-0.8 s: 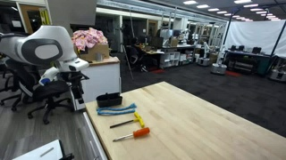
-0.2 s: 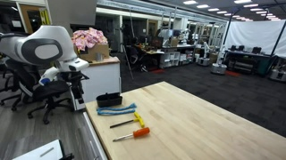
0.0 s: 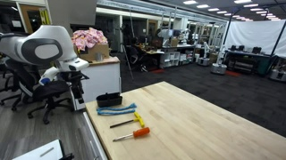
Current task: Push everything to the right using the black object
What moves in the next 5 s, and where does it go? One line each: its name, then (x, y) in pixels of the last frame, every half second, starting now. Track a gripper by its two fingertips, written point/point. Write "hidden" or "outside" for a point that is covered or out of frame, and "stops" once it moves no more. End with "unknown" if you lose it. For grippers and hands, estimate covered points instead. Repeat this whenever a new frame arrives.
robot gripper: (82, 104)/(80, 99) (87, 95)/(85, 91) (98, 94)/(96, 90) (109, 94)/(107, 91) (116, 99)/(113, 95) (118, 101)/(115, 97) (117, 100)/(116, 97) (117, 99)/(116, 98) stops

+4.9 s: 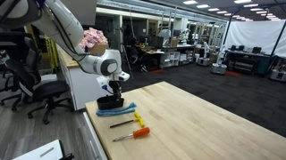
black plastic container: (110, 103) (110, 103) (111, 103) (115, 103) (120, 104) (124, 106) (128, 115) (132, 124) (132, 127) (129, 127) (127, 126)
blue rope: (116, 111) (116, 111) (116, 111) (117, 112) (118, 112) (120, 115) (125, 126) (130, 137) (133, 142) stops
yellow T-handle hex key: (132, 121) (132, 121) (132, 121) (132, 121) (132, 121) (134, 122) (140, 129) (146, 136) (149, 139) stops
orange screwdriver: (135, 134) (135, 134) (135, 134) (135, 134) (135, 134) (136, 135) (142, 141) (148, 147) (151, 150) stops
robot gripper: (118, 100)/(118, 99) (118, 100)/(117, 99) (119, 100)/(118, 99) (123, 101)/(122, 100) (128, 102)/(127, 101) (133, 104)/(132, 103) (137, 112)/(136, 111) (142, 121)/(140, 119) (143, 123)/(139, 121) (143, 121)/(135, 117) (142, 118)/(130, 113)

